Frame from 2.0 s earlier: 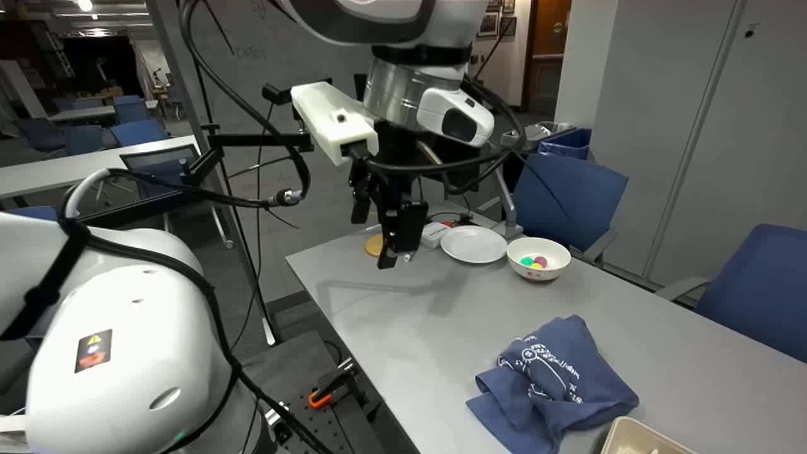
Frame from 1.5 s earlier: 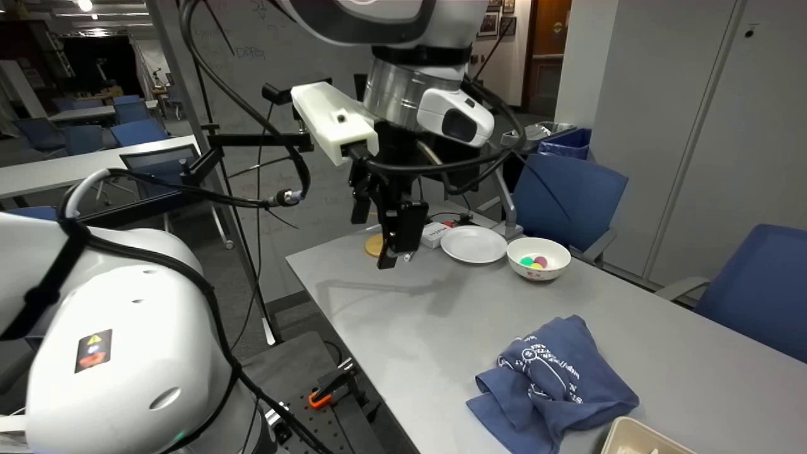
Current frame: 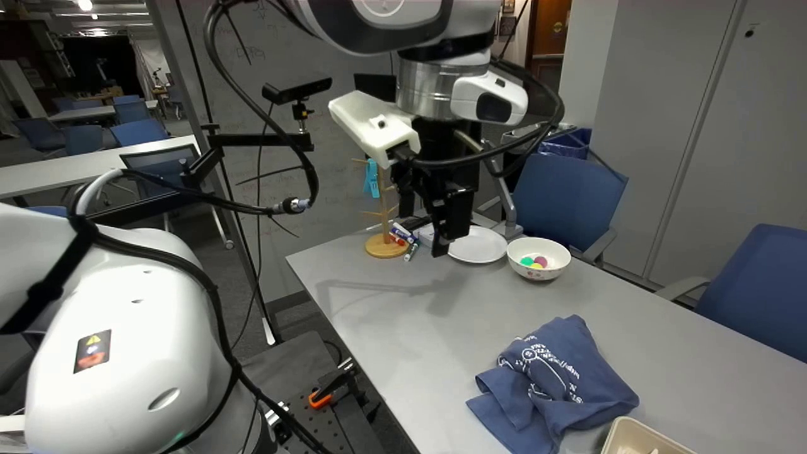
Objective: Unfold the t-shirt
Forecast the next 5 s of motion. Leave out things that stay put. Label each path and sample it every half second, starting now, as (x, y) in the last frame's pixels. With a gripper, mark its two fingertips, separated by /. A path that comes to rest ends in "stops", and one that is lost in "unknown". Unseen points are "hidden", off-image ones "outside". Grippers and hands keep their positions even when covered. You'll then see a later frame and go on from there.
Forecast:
gripper: (441, 253)/(410, 219) (499, 238)/(462, 212) (507, 243)/(469, 216) (575, 263)/(532, 233) (600, 316)/(558, 282) (602, 311)/(559, 278) (624, 341)/(580, 308) (645, 363)/(598, 329) (642, 370)/(592, 336) (654, 394)/(596, 359) (661, 398)/(603, 367)

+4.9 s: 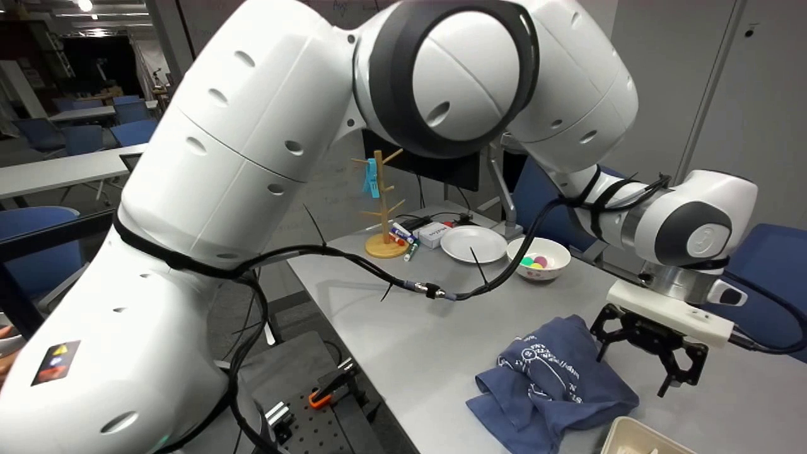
blue t-shirt: (551, 385) (551, 385) (551, 385) (551, 385) (551, 383) (542, 377) (535, 368) (528, 358) (522, 352) (501, 346) (487, 342)
gripper: (662, 396)/(604, 365) (659, 408)/(604, 378) (649, 419)/(611, 397) (639, 415)/(633, 411) (640, 392)/(639, 392) (563, 323)/(562, 322) (507, 291)/(507, 291) (484, 284)/(483, 284) (450, 284)/(450, 283) (427, 289)/(427, 289) (400, 289)/(400, 289)

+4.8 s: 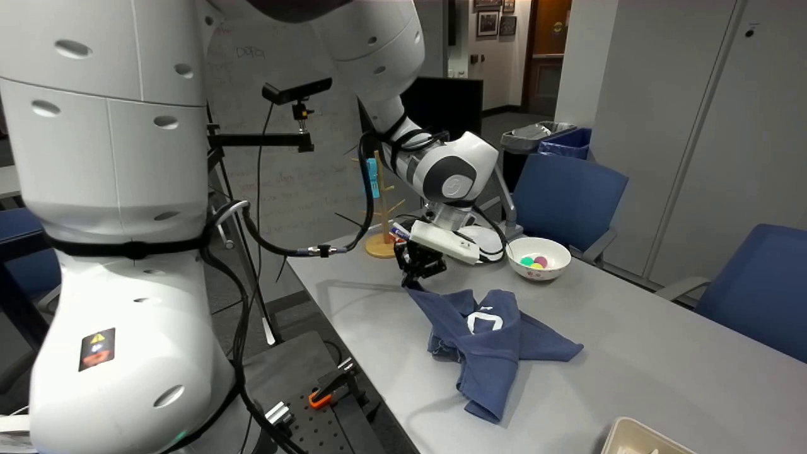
gripper: (406, 286)/(406, 286) (395, 308)/(391, 306) (413, 334)/(389, 319) (446, 326)/(409, 309) (504, 295)/(464, 293) (524, 279)/(488, 281) (533, 294)/(499, 292) (534, 309)/(507, 304) (523, 320)/(500, 314) (516, 309)/(494, 304) (512, 298)/(489, 293)

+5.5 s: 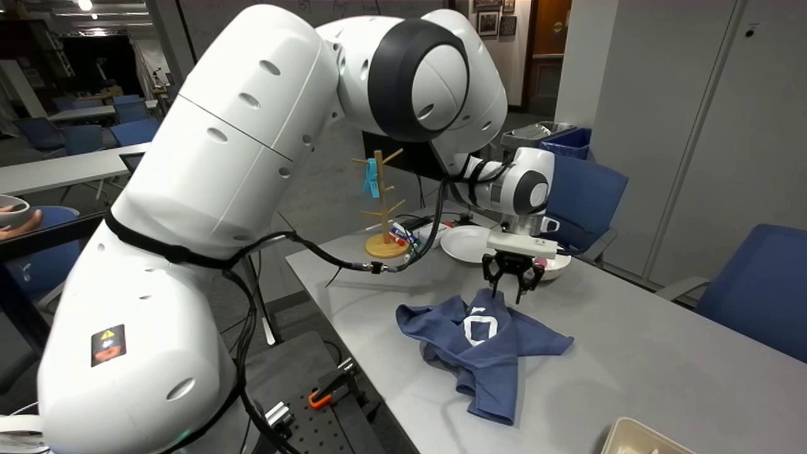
blue t-shirt: (483, 346) (483, 346) (483, 346) (485, 342) (495, 329) (500, 299) (495, 256) (482, 240) (461, 252) (439, 247) (450, 228)
gripper: (517, 302)/(495, 297) (526, 325)/(506, 319) (519, 332)/(504, 327) (516, 328)/(515, 328) (521, 278)/(519, 278) (519, 218)/(518, 218) (506, 134)/(505, 135) (475, 100)/(474, 101) (461, 127)/(460, 128) (421, 130)/(420, 131) (461, 94)/(460, 95)

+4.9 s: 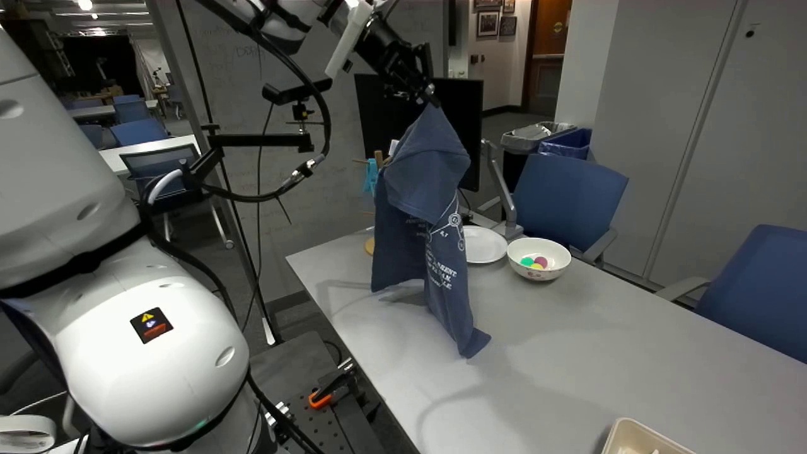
blue t-shirt: (425, 223) (520, 241) (538, 296) (552, 353) (556, 372) stops
gripper: (440, 104)/(439, 105) (537, 116)/(536, 117) (584, 234)/(558, 236) (550, 280)/(502, 275) (524, 332)/(478, 319) (526, 364)/(482, 349) (533, 359)/(493, 351) (552, 357)/(513, 354) (576, 334)/(540, 336) (607, 299)/(571, 305) (581, 315)/(539, 318)

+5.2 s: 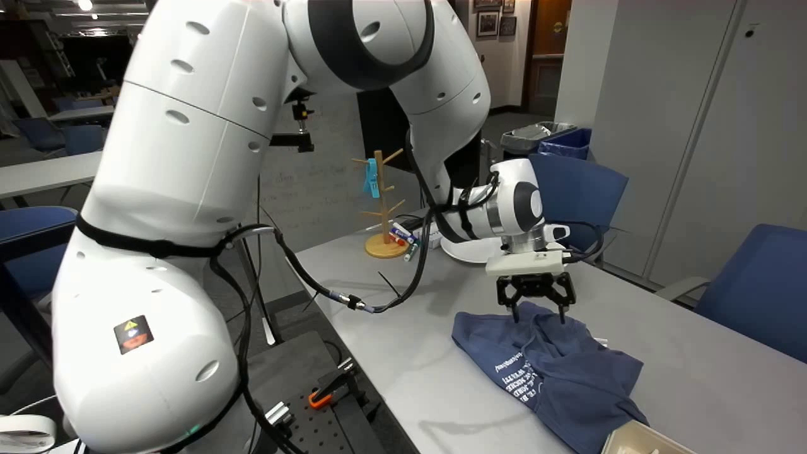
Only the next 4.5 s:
blue t-shirt: (557, 372) (557, 372) (557, 372) (557, 372) (557, 372) (554, 371) (541, 375) (512, 392) (503, 393) (505, 316)
gripper: (562, 321)/(520, 321) (557, 341)/(520, 338) (543, 356)/(509, 351) (542, 351)/(523, 350) (541, 344)/(540, 344) (539, 323)/(538, 323) (515, 317)/(514, 317) (504, 336)/(503, 336) (502, 340)/(500, 340) (524, 204)/(523, 204)

